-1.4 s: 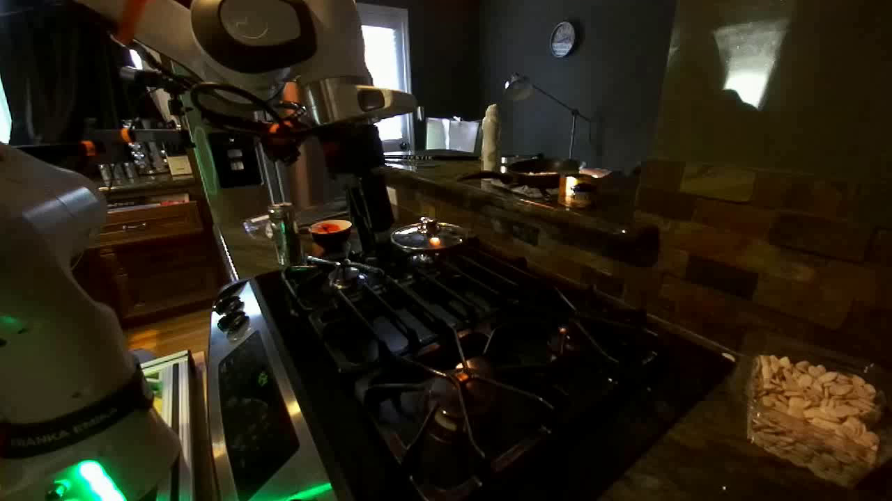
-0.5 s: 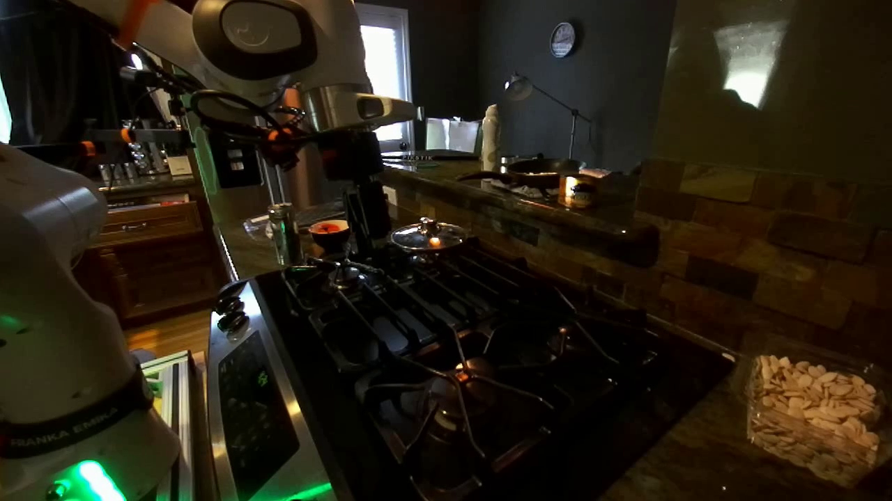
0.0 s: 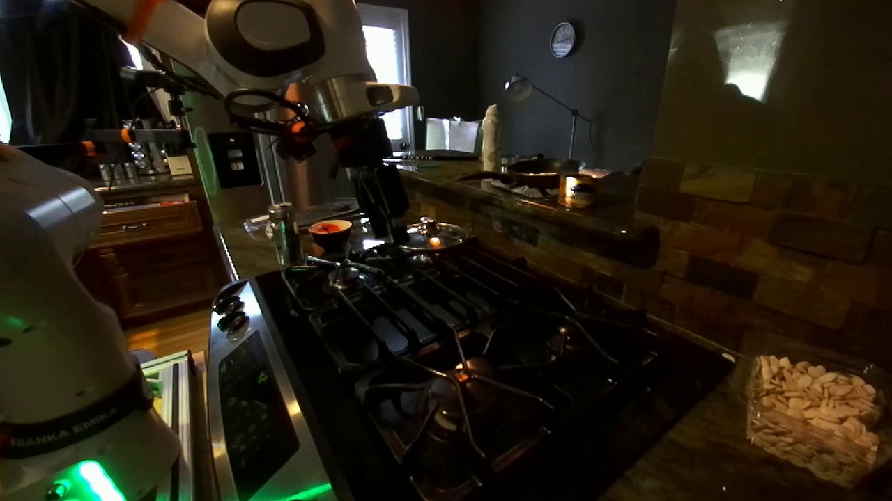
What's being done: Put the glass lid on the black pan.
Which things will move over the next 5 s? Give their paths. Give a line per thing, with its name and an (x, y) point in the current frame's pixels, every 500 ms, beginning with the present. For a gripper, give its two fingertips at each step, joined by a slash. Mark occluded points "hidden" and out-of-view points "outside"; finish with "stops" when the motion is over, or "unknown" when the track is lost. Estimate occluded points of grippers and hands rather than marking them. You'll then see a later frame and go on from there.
gripper: (404, 243)/(384, 238) (423, 201)/(398, 196) (425, 199)/(401, 192) (421, 202)/(406, 191) (429, 206)/(414, 198) (439, 222)/(426, 211) (442, 229)/(429, 219) (435, 227)/(424, 217) (437, 228)/(428, 219) (433, 227)/(427, 222) (429, 219)/(424, 214)

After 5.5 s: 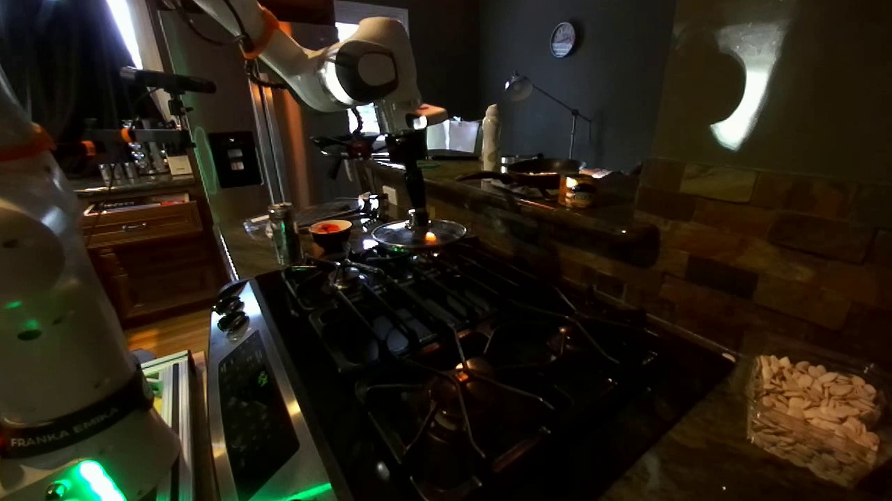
glass lid: (418, 232) (440, 172) (464, 144) (487, 118) (508, 100) (523, 107) (537, 113) (543, 136) (538, 148) (539, 156) (541, 160)
gripper: (425, 222)/(423, 216) (445, 159)/(442, 157) (448, 156)/(444, 153) (487, 103)/(480, 104) (517, 85)/(509, 88) (526, 95)/(517, 97) (545, 96)/(533, 98) (557, 122)/(542, 121) (547, 135)/(532, 134) (552, 143)/(537, 142) (554, 145)/(539, 144)

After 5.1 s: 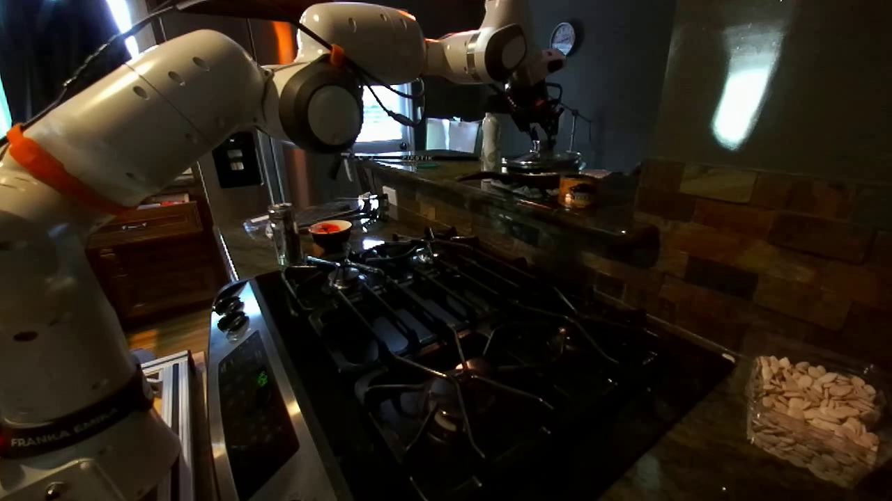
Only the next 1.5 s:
gripper: (554, 145)/(539, 144) (554, 151)/(539, 149) (555, 152)/(540, 151) (564, 120)/(534, 120)

